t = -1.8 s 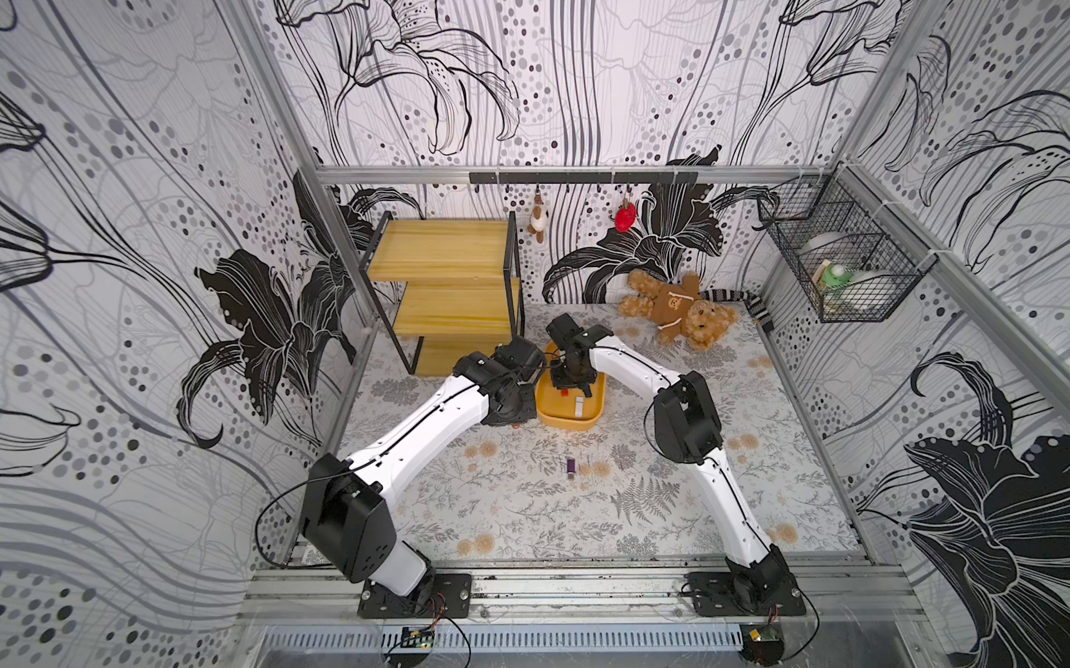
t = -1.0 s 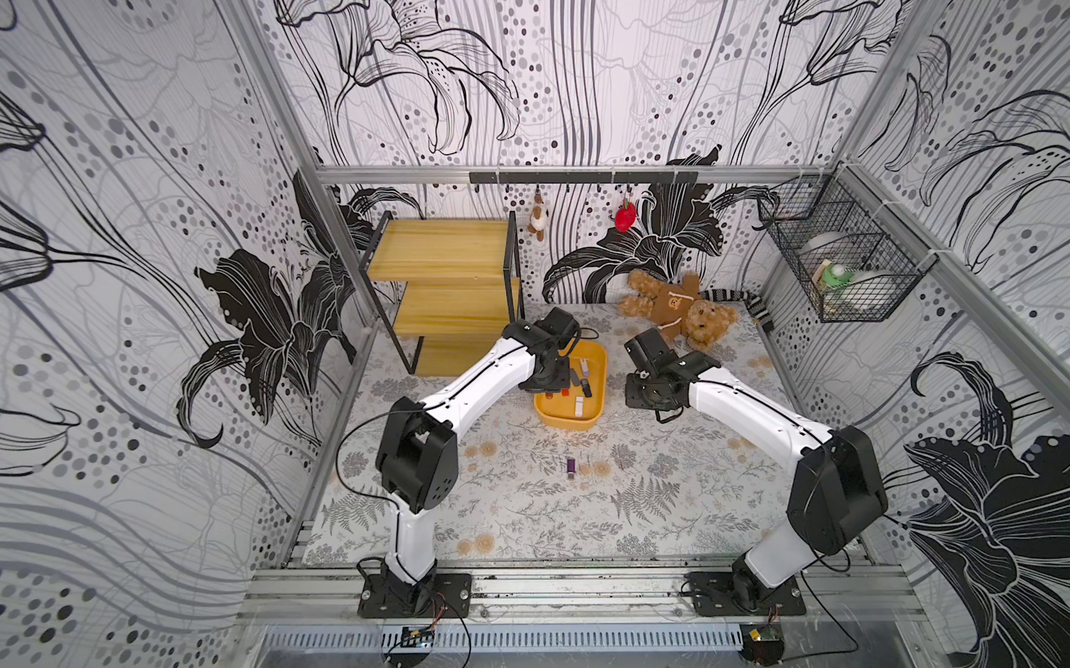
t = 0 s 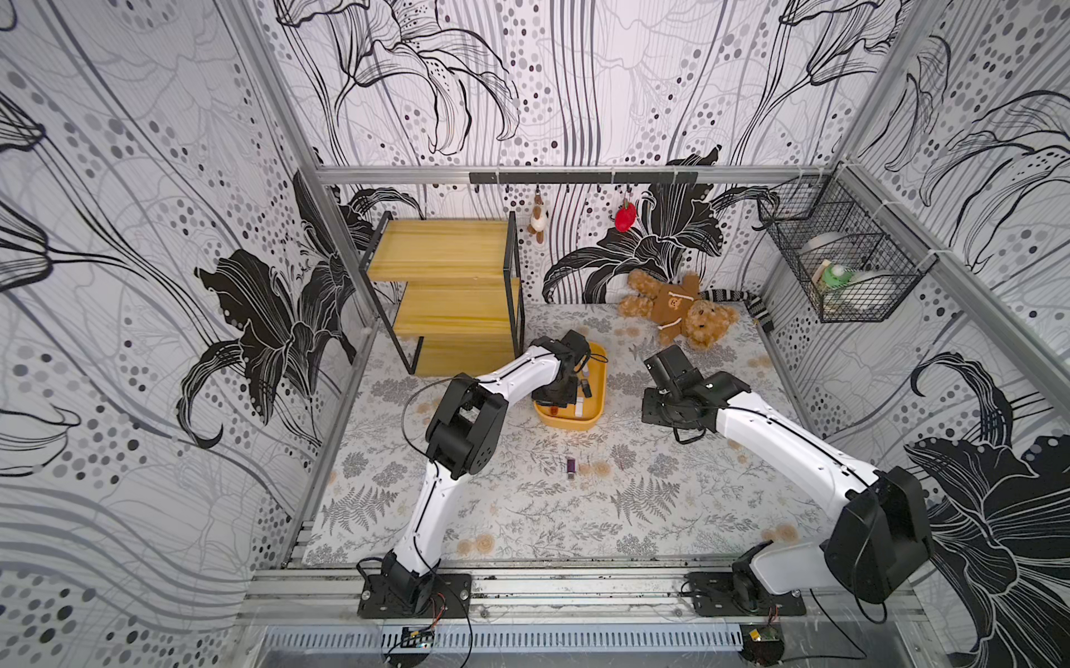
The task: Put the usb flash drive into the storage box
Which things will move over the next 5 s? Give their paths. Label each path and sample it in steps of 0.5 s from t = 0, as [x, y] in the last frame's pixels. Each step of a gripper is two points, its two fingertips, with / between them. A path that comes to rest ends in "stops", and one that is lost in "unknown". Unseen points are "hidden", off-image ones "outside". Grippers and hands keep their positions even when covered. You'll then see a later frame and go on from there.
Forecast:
robot's left gripper: [548, 401]/[554, 401] [546, 400]/[557, 401] [556, 358]/[573, 358] [504, 370]/[528, 367] [475, 401]/[499, 397] [471, 405]/[495, 401] stops
robot's right gripper: [645, 409]/[665, 413] [647, 413]/[668, 416] [642, 426]/[664, 430] [578, 456]/[600, 454] [559, 463]/[579, 460] [561, 472]/[578, 469] [566, 470]/[575, 468] [567, 471]/[574, 469] [545, 406]/[552, 405] [570, 373]/[576, 372] [572, 377]/[578, 376]

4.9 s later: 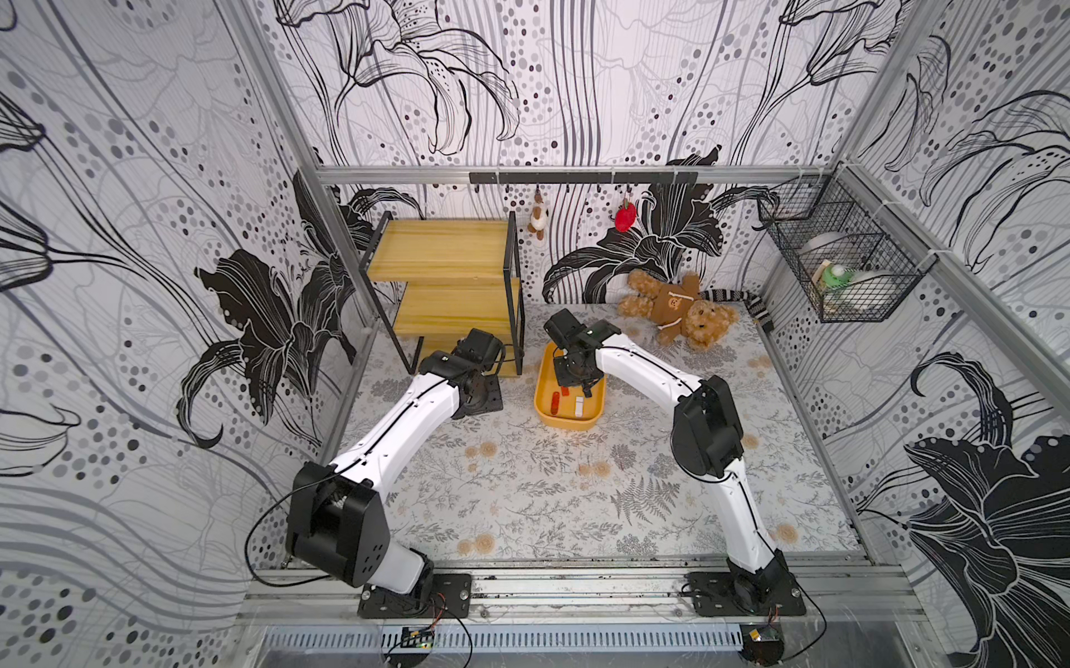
robot's left gripper: [468, 406]/[492, 401] [467, 408]/[492, 403] [467, 409]/[491, 404] [465, 411]/[490, 406] [465, 410]/[489, 406] [461, 407]/[486, 401] [440, 418]/[478, 408] [427, 419]/[469, 407] [411, 417]/[454, 404] [411, 400]/[453, 390] [411, 397]/[453, 388]
robot's right gripper: [572, 376]/[578, 375] [572, 382]/[578, 381] [573, 384]/[579, 383] [572, 389]/[577, 388] [569, 390]/[580, 387] [578, 370]/[590, 368] [636, 373]/[663, 371] [689, 426]/[737, 433] [712, 425]/[757, 437] [722, 403]/[764, 414] [704, 399]/[745, 404]

